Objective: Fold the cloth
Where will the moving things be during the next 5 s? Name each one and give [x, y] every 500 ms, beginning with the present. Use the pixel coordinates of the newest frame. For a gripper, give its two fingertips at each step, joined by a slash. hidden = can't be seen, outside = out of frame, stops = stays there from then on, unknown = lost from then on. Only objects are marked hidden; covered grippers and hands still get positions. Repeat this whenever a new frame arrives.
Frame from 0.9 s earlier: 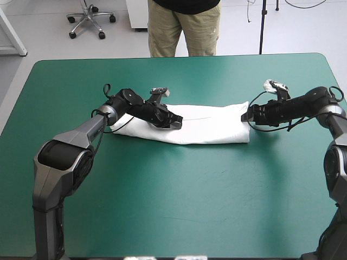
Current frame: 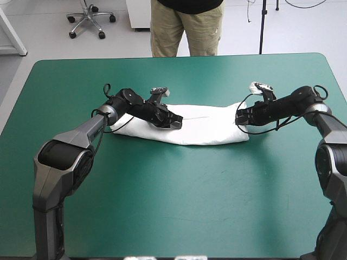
white cloth: [182, 124] [171, 122] [157, 120] [148, 120] [147, 120] [147, 120] [147, 120] [147, 120] [172, 120] [227, 120] [283, 132]
left gripper: [181, 125]/[182, 119] [167, 114]/[169, 109] [116, 91]/[119, 85] [103, 87]/[106, 81] [102, 88]/[105, 82] [102, 90]/[106, 83] [102, 91]/[106, 85] [107, 96]/[109, 89] stops
right gripper: [236, 122]/[236, 119] [205, 110]/[203, 106] [157, 110]/[156, 106] [129, 118]/[127, 115] [142, 119]/[140, 115] [161, 118]/[158, 114] [179, 117]/[176, 112] [167, 123]/[164, 118] [189, 121]/[186, 116] [241, 119]/[239, 114] [296, 132]/[296, 127]

